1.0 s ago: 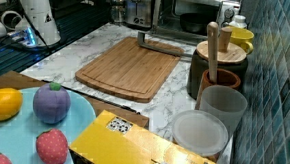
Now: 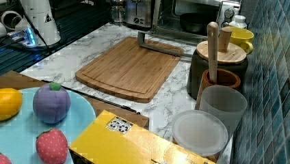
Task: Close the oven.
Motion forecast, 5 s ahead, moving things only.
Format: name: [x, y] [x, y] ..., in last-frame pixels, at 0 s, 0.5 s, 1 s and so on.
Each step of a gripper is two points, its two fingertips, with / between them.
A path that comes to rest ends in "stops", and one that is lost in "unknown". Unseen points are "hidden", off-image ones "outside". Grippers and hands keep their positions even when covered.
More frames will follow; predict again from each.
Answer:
toaster oven door: [175, 43] [175, 43] [175, 43] [175, 43] [175, 43] [175, 43] [175, 42] [177, 34] [181, 25] [184, 20] [186, 18]
robot gripper: outside outside [141, 41]/[154, 42] [143, 42]/[155, 43] [145, 44]/[158, 45] [148, 46]/[160, 46] [149, 45]/[161, 44] [150, 31]/[164, 33] [150, 18]/[166, 22] outside outside

